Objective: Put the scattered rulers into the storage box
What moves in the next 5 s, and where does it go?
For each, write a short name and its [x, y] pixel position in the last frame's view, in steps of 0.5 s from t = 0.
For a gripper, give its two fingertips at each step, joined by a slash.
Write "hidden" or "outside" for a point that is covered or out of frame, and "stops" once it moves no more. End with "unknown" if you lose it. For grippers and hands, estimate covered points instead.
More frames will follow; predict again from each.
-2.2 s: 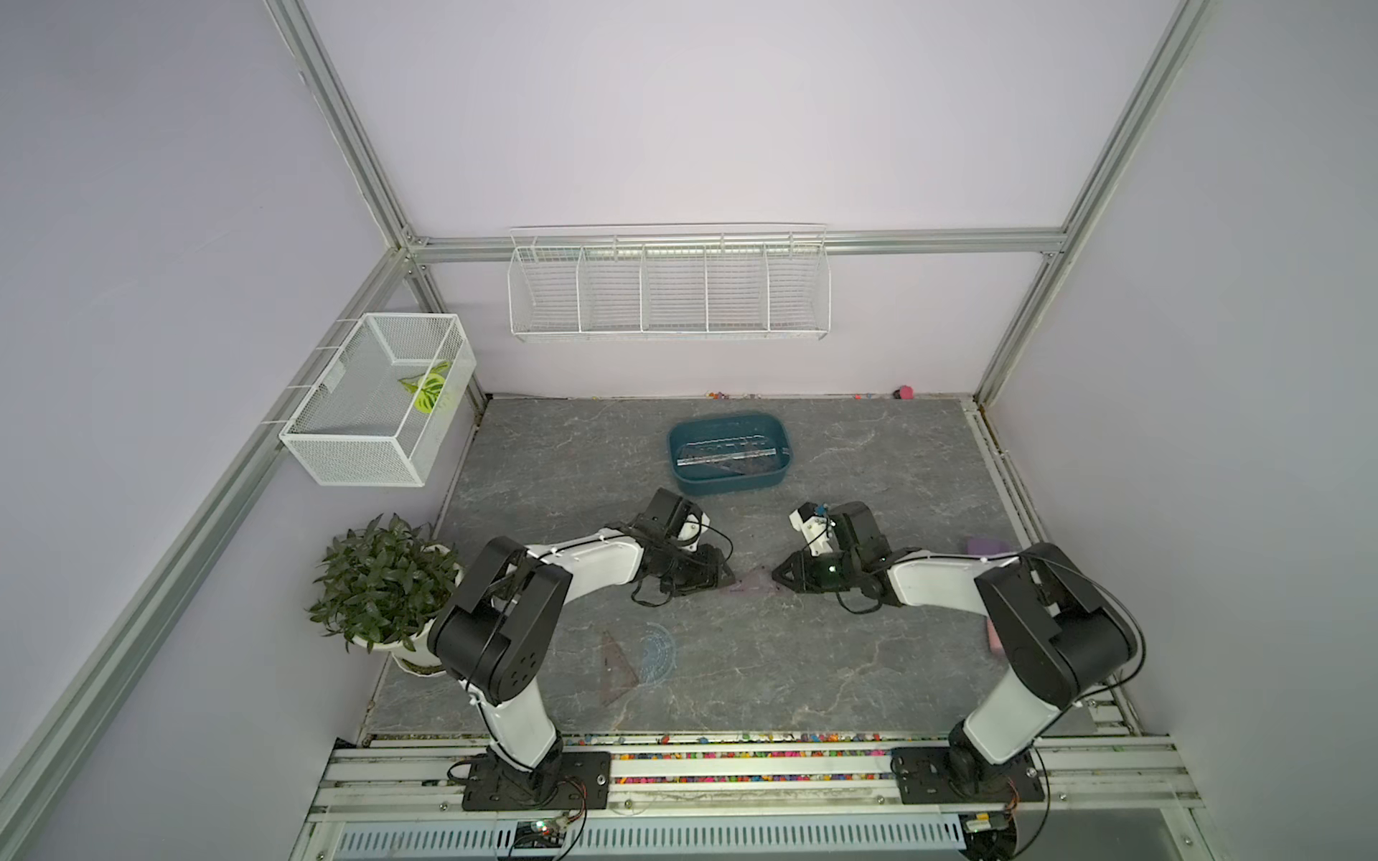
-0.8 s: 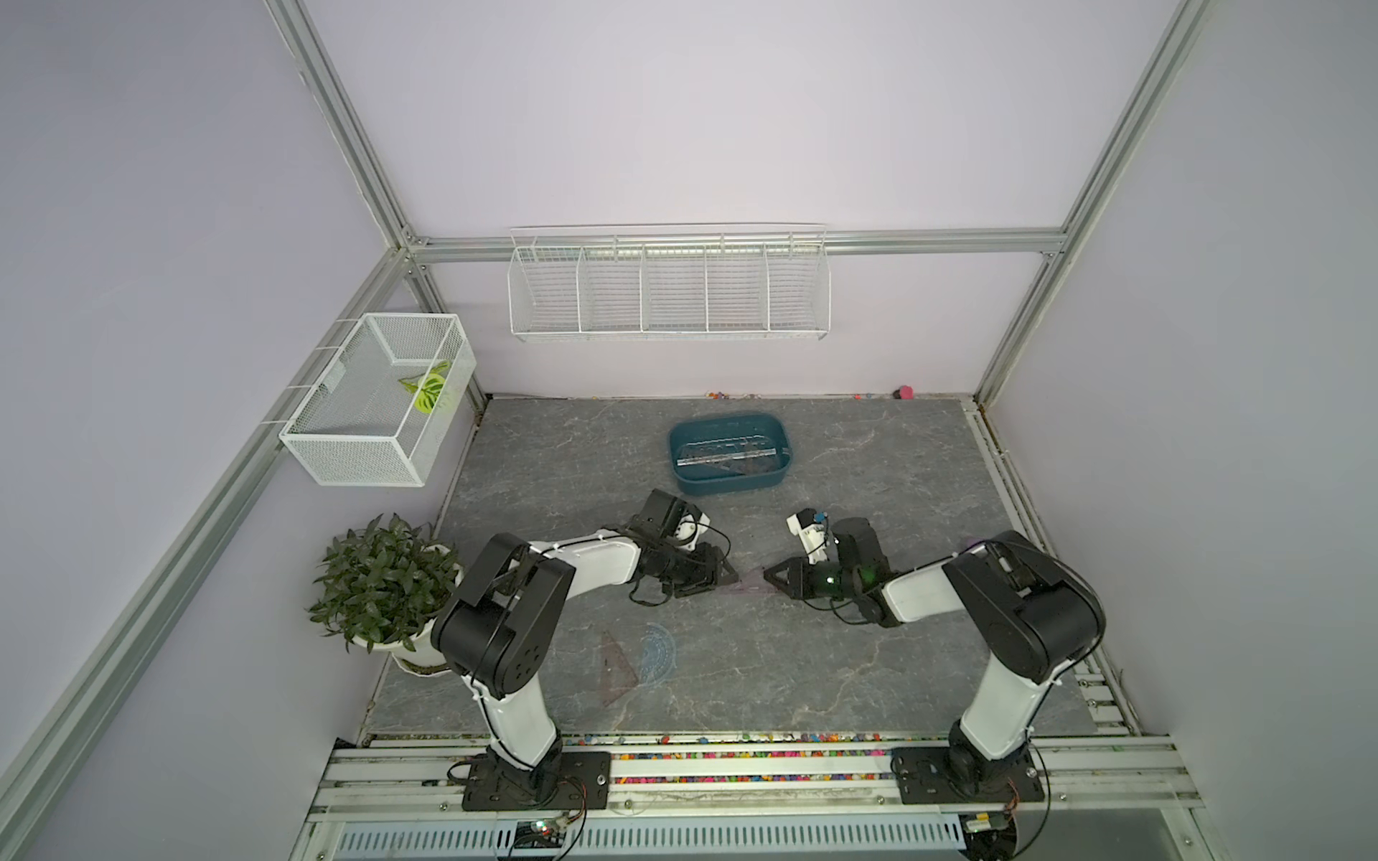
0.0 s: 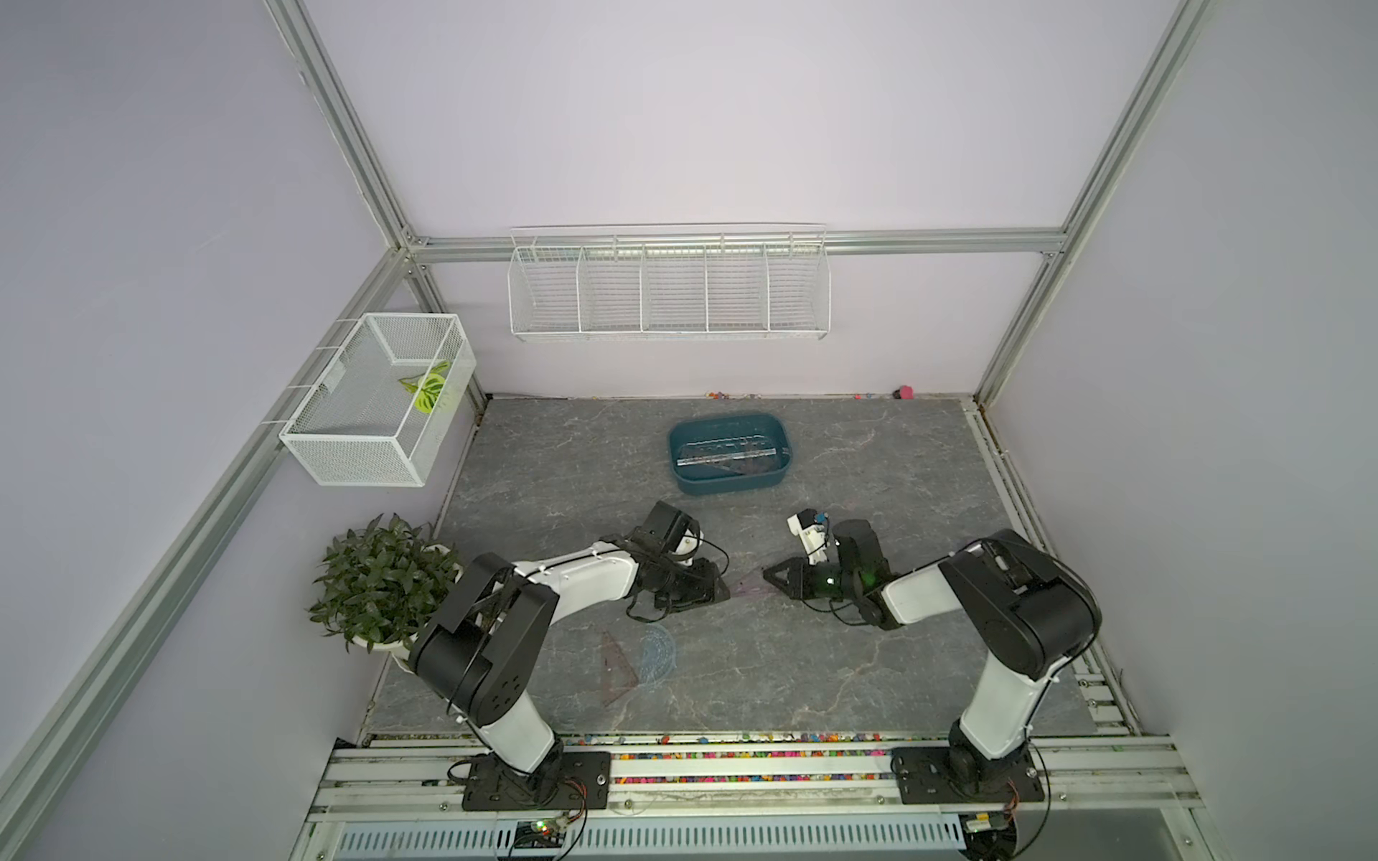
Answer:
pink transparent triangle ruler: [747, 583] [748, 587] [749, 590] [751, 589] [756, 585] [759, 585] [761, 587] [767, 588] stops
robot's left gripper: [702, 604]/[728, 598] [712, 604]/[737, 599] [727, 603]/[734, 601] [731, 601]/[732, 601] [708, 624]/[728, 623] [697, 594]/[723, 589] [715, 586]/[740, 579] [720, 616]/[747, 613] [744, 595]/[769, 592] [747, 582]/[769, 577] [747, 569]/[769, 564]
robot's right gripper: [764, 576]/[768, 576] [765, 576]/[768, 576] [765, 577]/[769, 577] [766, 578]/[769, 578] [775, 585]/[779, 585] [775, 585]/[779, 585] [777, 582]/[779, 582] [786, 579]/[791, 580] [791, 589]/[797, 591] [785, 583]/[791, 584] [783, 570]/[788, 571]

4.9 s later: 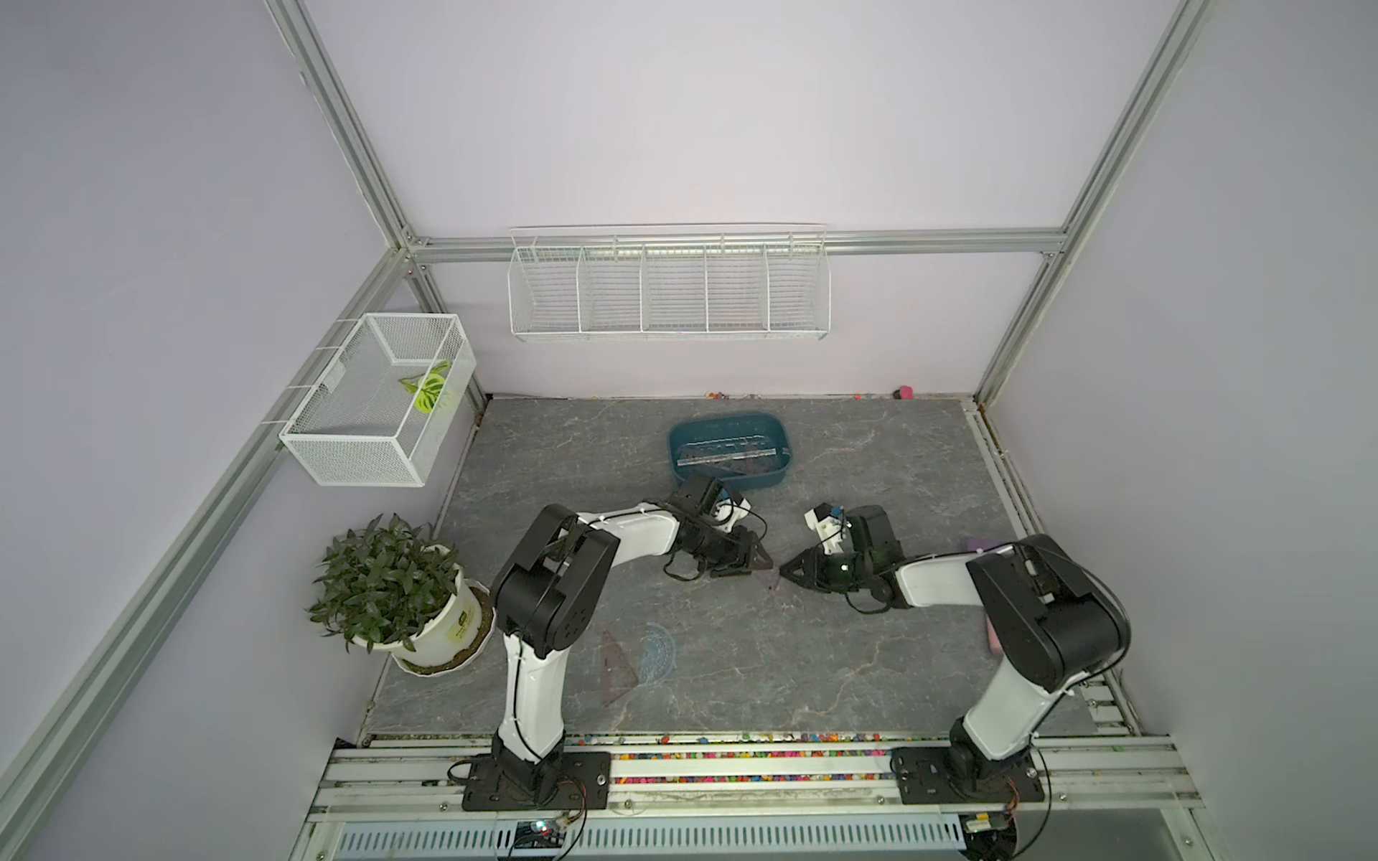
robot's left gripper: [750, 571]/[771, 565] [724, 565]/[750, 559] [719, 563]/[745, 555] [718, 561]/[744, 553] [718, 544]/[744, 534] [723, 527]/[749, 519] [723, 529]/[748, 523] [732, 535]/[758, 532] [734, 547]/[758, 544] [732, 563]/[754, 559] [730, 572]/[752, 571]

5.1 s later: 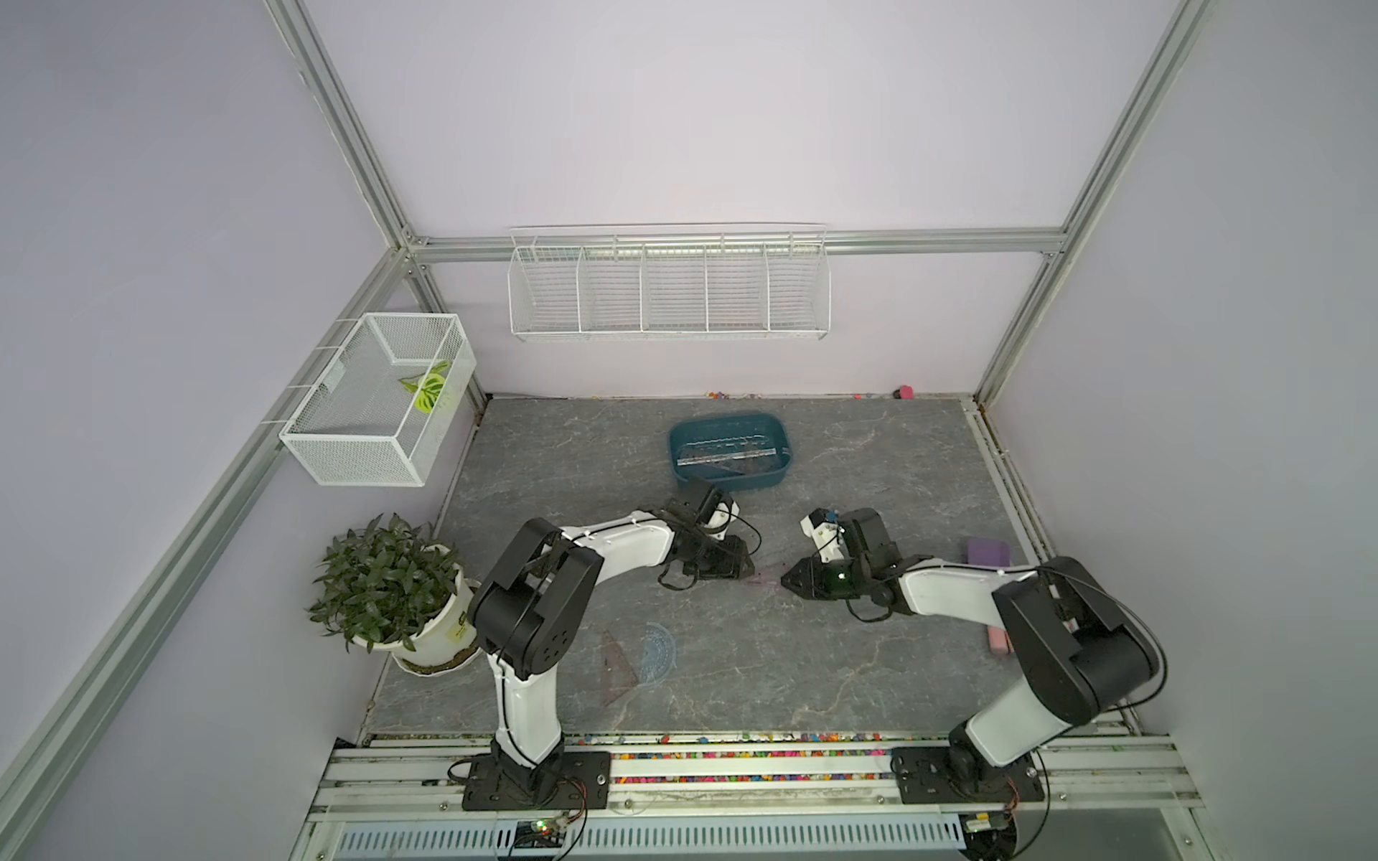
robot's right gripper: [781, 581]/[791, 582] [776, 585]/[784, 584] [764, 571]/[772, 571] [781, 565]/[789, 567] [803, 570]/[810, 573] [806, 570]/[813, 573] [793, 571]/[801, 574] [772, 568]/[780, 572] [766, 555]/[779, 563] [773, 551]/[786, 558] [782, 555]/[794, 561]

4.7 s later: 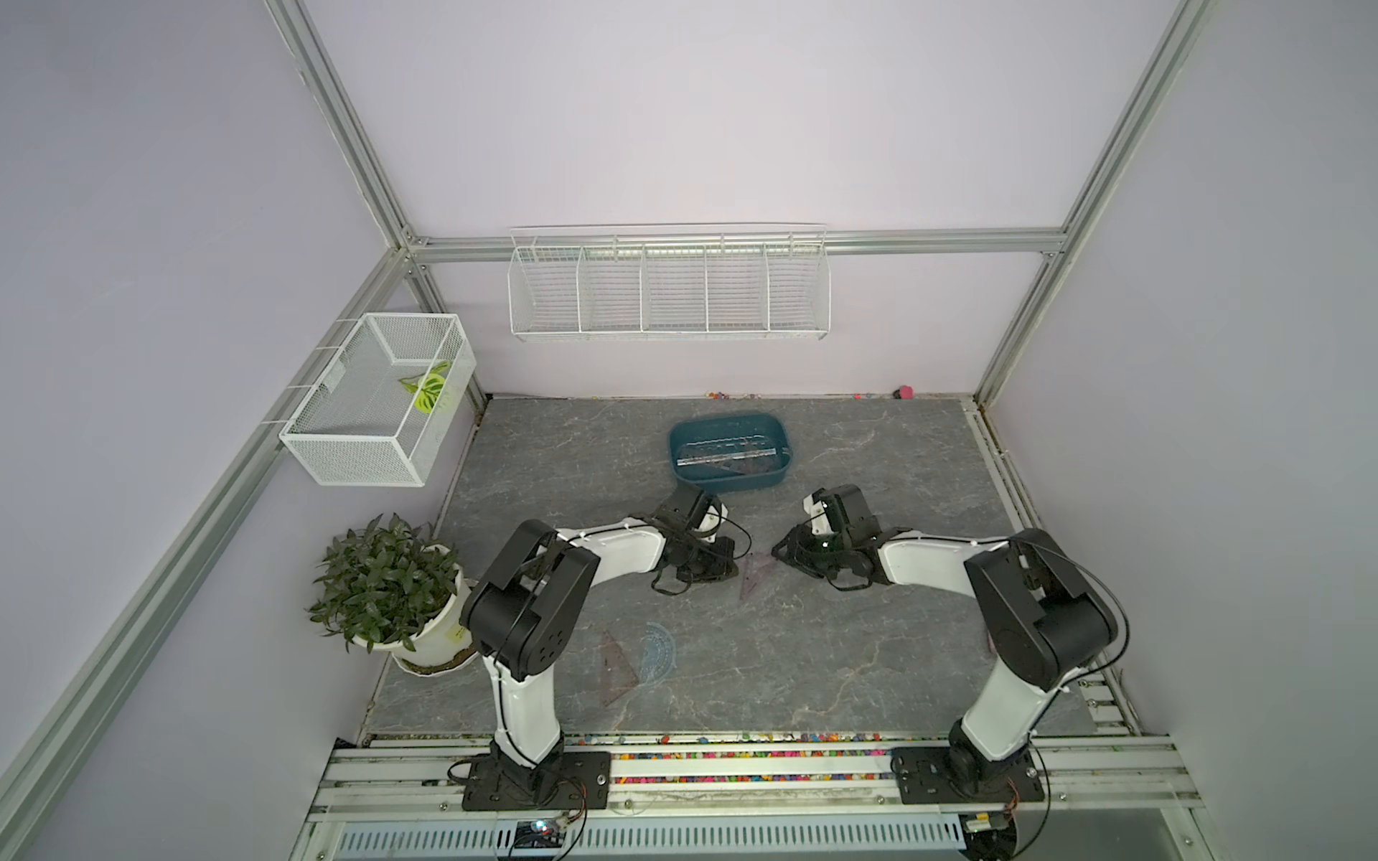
pink transparent triangle ruler: [751, 577] [751, 577] [751, 577] [751, 577] [751, 577] [754, 575] [758, 575] [760, 568] [751, 562] [754, 491] [732, 437]
robot's left gripper: [736, 571]/[737, 571] [745, 573]/[746, 573] [750, 571]/[751, 570] [750, 570]/[751, 570] [747, 569]/[748, 569] [747, 569]/[748, 569] [747, 569]/[748, 569] [747, 568]/[748, 568] [712, 556]/[715, 556] [697, 544]/[700, 544] [693, 541]/[696, 540]
robot's right gripper: [773, 551]/[786, 558] [782, 556]/[793, 562] [780, 556]/[791, 561] [779, 556]/[792, 562] [777, 553]/[789, 559] [773, 550]/[784, 556] [762, 546]/[768, 551] [757, 545]/[758, 546] [755, 545]/[756, 546] [755, 484]/[756, 485] [735, 425]/[737, 426]

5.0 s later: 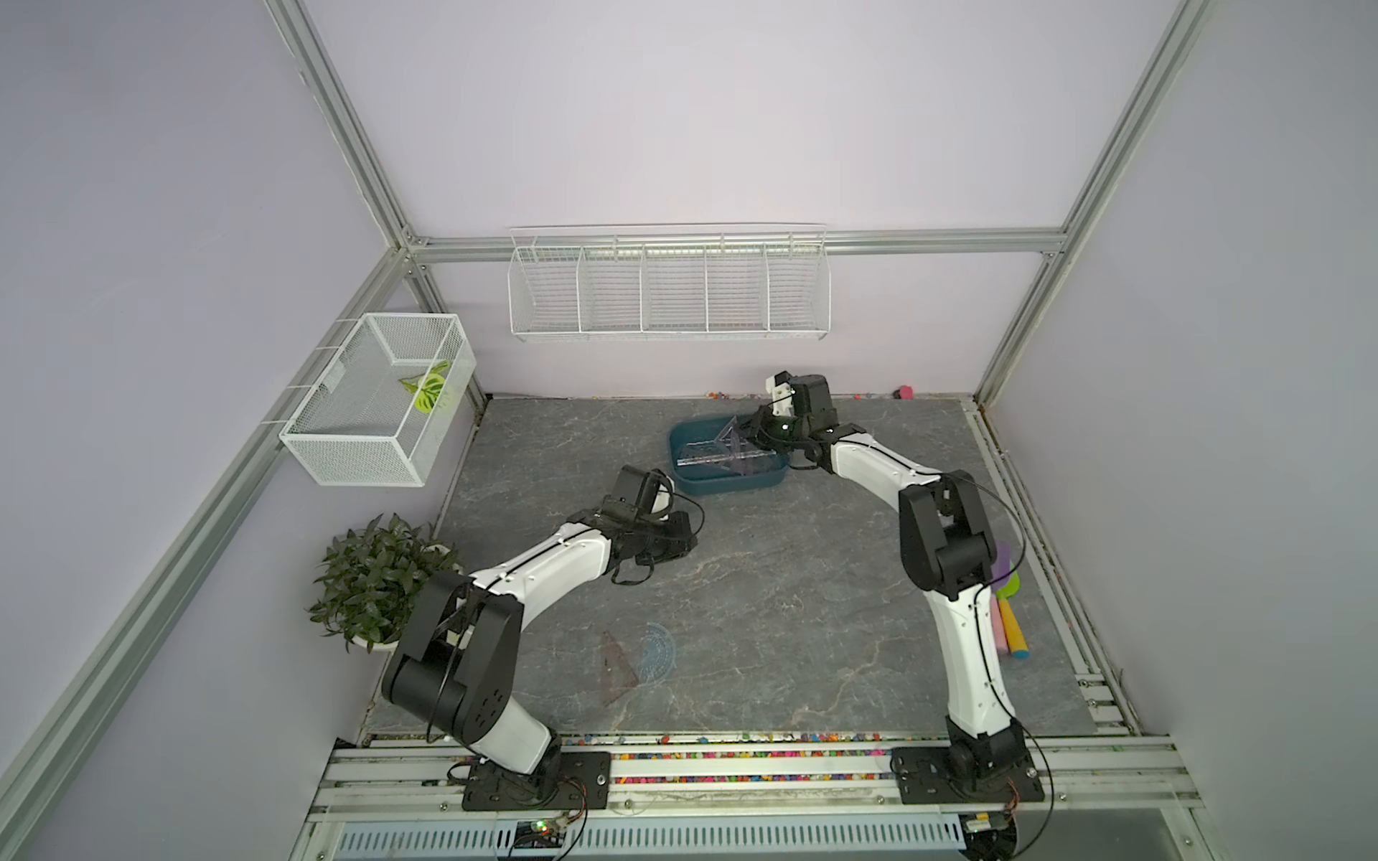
pink transparent triangle ruler: [732, 437] [732, 450] [743, 461] stops
blue transparent protractor: [657, 652] [657, 652] [657, 652] [657, 652] [666, 646] [682, 636] [703, 624] [724, 612] stops
robot's left gripper: [693, 541]/[696, 540] [688, 546]/[691, 545] [654, 583]/[676, 575] [637, 663]/[666, 653] [646, 657]/[675, 647] [692, 615]/[715, 609] [711, 612]/[733, 607] [712, 612]/[733, 606] [708, 609]/[729, 602] [711, 598]/[733, 590] [709, 594]/[732, 586]
robot's right gripper: [735, 425]/[737, 426] [740, 434]/[741, 435] [753, 441]/[768, 446] [748, 604]/[765, 596] [736, 621]/[752, 608] [755, 604]/[767, 599] [750, 615]/[760, 613] [747, 603]/[752, 602] stops

